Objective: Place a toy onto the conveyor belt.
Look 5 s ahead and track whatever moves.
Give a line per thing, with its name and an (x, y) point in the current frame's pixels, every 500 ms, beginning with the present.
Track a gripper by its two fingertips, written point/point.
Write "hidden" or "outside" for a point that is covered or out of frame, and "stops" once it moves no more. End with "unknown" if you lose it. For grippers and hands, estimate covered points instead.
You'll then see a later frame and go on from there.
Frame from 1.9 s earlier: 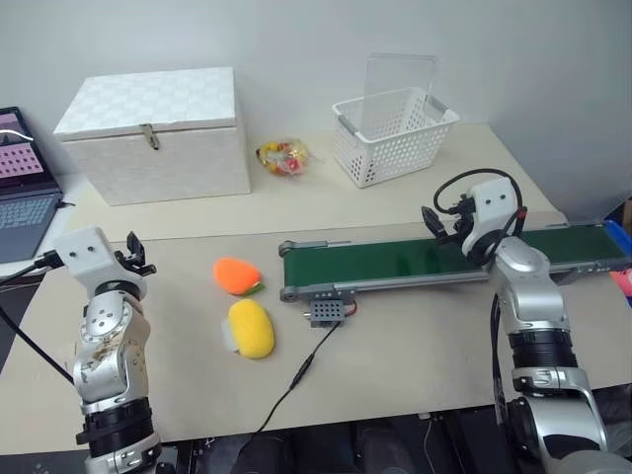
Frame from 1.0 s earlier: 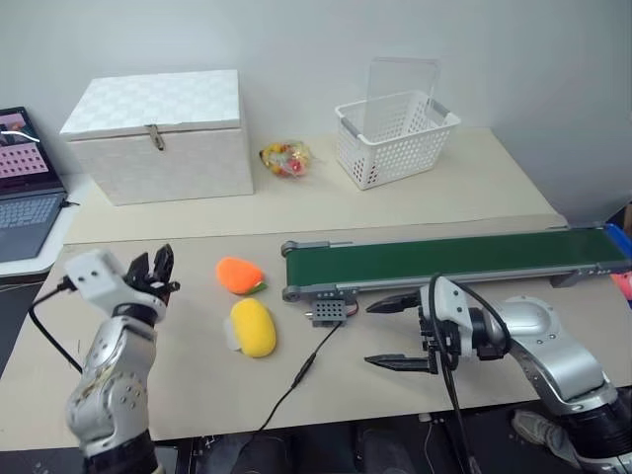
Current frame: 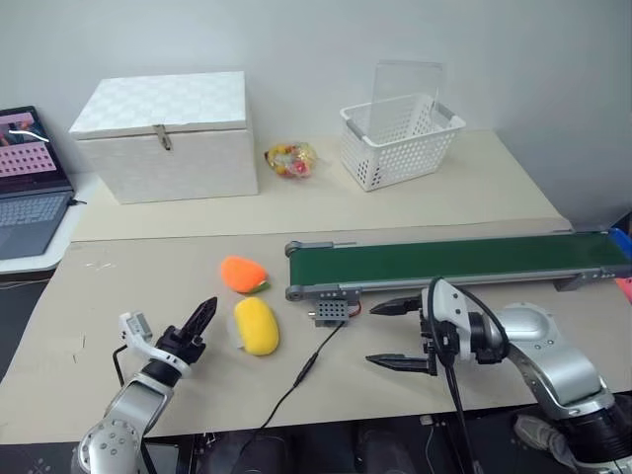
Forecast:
yellow plush toy: (256, 327) (256, 327) (256, 327) (259, 326) (263, 328) (248, 316) (237, 282) (283, 263) (299, 257) (302, 258) (292, 262)
left gripper: (216, 296)/(213, 304) (230, 293)/(226, 302) (238, 300)/(233, 310) (255, 301)/(246, 317) (267, 307)/(258, 320) (250, 297)/(245, 307) (242, 264)/(237, 275) (295, 252)/(289, 263) (314, 246)/(307, 260) (311, 233)/(306, 268) (302, 240)/(299, 281)
right gripper: (365, 357)/(369, 311) (368, 355)/(373, 308) (370, 352)/(376, 306) (370, 351)/(376, 305) (370, 350)/(376, 304) (372, 347)/(380, 303) (377, 320)/(392, 277) (373, 320)/(386, 277) (372, 319)/(385, 277) stops

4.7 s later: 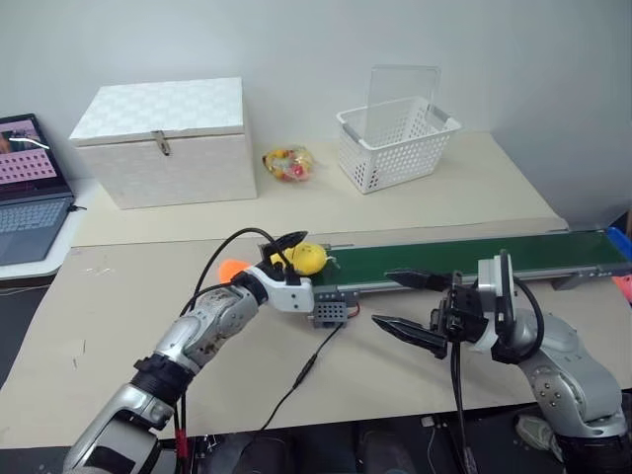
yellow plush toy: (299, 259) (288, 264) (278, 268) (275, 269) (275, 269) (273, 269) (275, 260) (289, 230) (302, 257) (309, 256) (333, 259)
left gripper: (307, 231)/(303, 272) (299, 245)/(295, 287) (287, 260)/(288, 300) (255, 278)/(283, 302) (240, 255)/(272, 260) (260, 258)/(288, 256) (268, 249)/(283, 250) (288, 218)/(298, 231) (314, 246)/(308, 264) (318, 234)/(318, 277) (325, 239)/(329, 280)

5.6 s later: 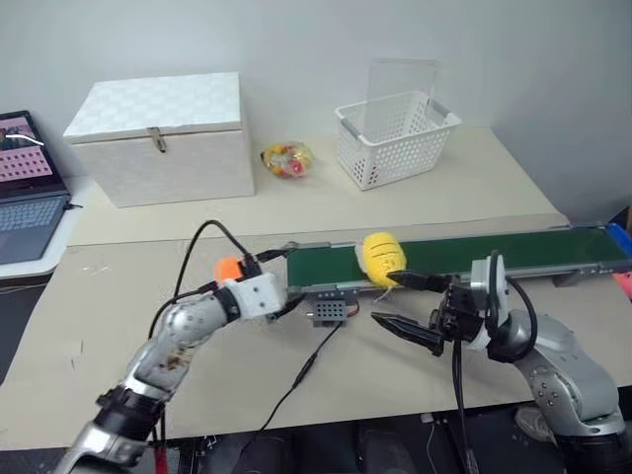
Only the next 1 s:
yellow plush toy: (383, 260) (434, 254) (485, 250)
left gripper: (293, 249)/(305, 294) (273, 254)/(294, 294) (268, 250)/(291, 287)
right gripper: (370, 314)/(386, 275) (372, 325)/(383, 283) (371, 335)/(380, 291)

